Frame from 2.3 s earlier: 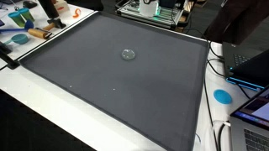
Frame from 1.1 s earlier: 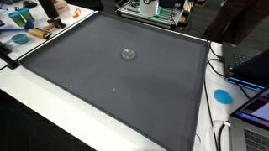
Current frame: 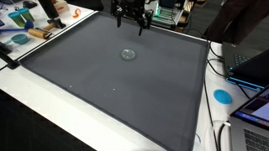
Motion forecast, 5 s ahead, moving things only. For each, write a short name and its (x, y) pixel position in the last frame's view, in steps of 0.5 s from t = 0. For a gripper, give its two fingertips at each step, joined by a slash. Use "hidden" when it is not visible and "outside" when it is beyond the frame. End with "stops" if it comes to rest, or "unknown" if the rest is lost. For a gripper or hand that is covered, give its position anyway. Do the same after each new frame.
gripper: (119, 27)/(139, 34) (123, 35)/(141, 44) (123, 41)/(141, 50) (119, 40)/(138, 50) (118, 40)/(137, 49) (107, 39)/(124, 46) (98, 42)/(112, 47) (97, 43)/(108, 45) (95, 41)/(105, 42) (97, 39)/(107, 38) (100, 37)/(111, 35)

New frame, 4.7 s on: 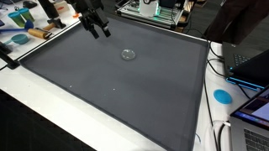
gripper: (98, 38)/(109, 37) (101, 37)/(112, 34) (102, 35)/(115, 31) (105, 33)/(119, 29) (107, 30)/(124, 27) (112, 27)/(131, 27) (118, 24)/(138, 27) (120, 24)/(140, 27) (120, 32)/(136, 39) (122, 41)/(132, 51) (125, 43)/(133, 53)

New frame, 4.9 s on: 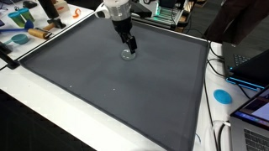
gripper: (124, 43)/(133, 53) (125, 45)/(132, 55) (123, 49)/(131, 58) (124, 52)/(129, 58) (126, 54)/(127, 56) (126, 55)/(126, 55) (126, 55)/(126, 55) (126, 54)/(127, 55) (125, 51)/(129, 56) (122, 47)/(130, 57) (117, 41)/(127, 50)

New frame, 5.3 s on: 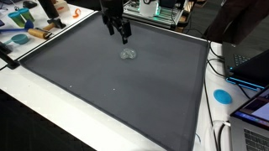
gripper: (112, 35)/(125, 43) (103, 27)/(117, 33) (101, 26)/(114, 27) (100, 31)/(112, 29) (100, 35)/(111, 31) (100, 37)/(111, 32) (100, 37)/(111, 32) (98, 38)/(109, 33) (97, 39)/(109, 36) (102, 39)/(117, 39) (108, 37)/(126, 42)

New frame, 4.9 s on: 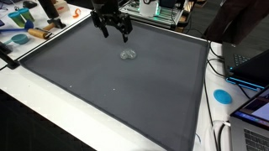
gripper: (107, 37)/(125, 41) (116, 34)/(135, 42) (125, 35)/(142, 45) (129, 40)/(145, 51) (132, 44)/(147, 56) (132, 46)/(146, 58) (131, 47)/(146, 59) (128, 45)/(142, 59) (120, 47)/(136, 60) (114, 49)/(130, 60) (106, 48)/(119, 58)

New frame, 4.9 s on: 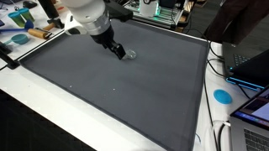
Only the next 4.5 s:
gripper: (107, 48)/(120, 58) (99, 48)/(111, 56) (96, 40)/(109, 45) (96, 23)/(112, 27) (101, 9)/(119, 11) (102, 7)/(120, 9) (107, 15)/(127, 15) (117, 32)/(136, 28) (118, 41)/(135, 35) (118, 48)/(135, 44)

